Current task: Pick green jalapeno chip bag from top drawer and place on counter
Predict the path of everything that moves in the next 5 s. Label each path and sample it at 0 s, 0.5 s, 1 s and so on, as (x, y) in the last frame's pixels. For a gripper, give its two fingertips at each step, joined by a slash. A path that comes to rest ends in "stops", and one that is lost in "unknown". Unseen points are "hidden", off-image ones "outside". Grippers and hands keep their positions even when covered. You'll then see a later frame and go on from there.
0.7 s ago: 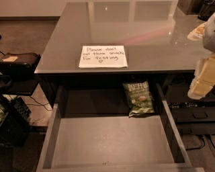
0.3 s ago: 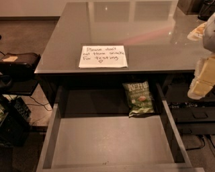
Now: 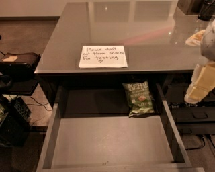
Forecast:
robot gripper: (188, 101)/(186, 43) (173, 109)/(176, 56) (162, 115)/(169, 66) (154, 119)/(163, 74) (151, 121)/(166, 81) (149, 120)/(170, 85) (140, 115)/(166, 85) (133, 113)/(160, 85) (131, 114)/(156, 85) (130, 114)/(153, 85) (130, 115)/(152, 86)

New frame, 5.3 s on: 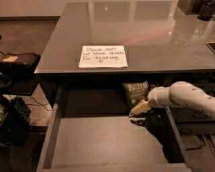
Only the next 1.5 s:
robot gripper: (130, 115)/(151, 86) (131, 109)/(148, 89) (133, 104)/(144, 91) (134, 100)/(141, 93)

